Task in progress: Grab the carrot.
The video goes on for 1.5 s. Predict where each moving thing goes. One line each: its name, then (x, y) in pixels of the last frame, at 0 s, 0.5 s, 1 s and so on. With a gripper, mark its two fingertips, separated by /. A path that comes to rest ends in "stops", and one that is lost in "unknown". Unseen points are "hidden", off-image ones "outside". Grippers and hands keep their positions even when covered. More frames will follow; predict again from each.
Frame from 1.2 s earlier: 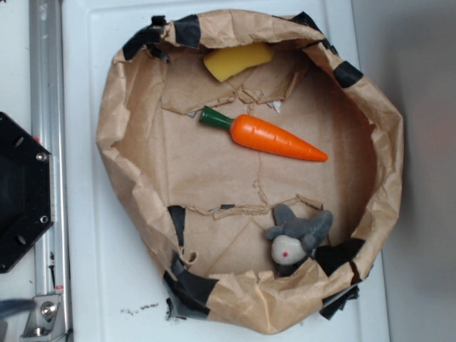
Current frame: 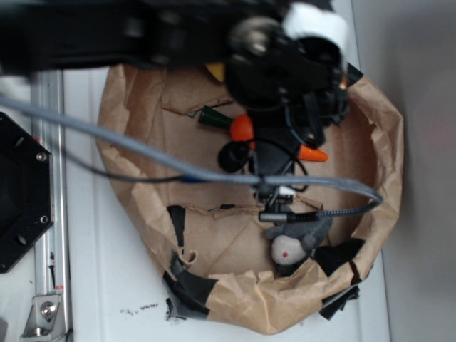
orange toy carrot: (266, 136) (268, 133) (276, 116) (280, 133)
black robot gripper: (272, 175)/(284, 100) (268, 154)/(280, 107) (266, 131)/(275, 99) (268, 148)/(276, 115)

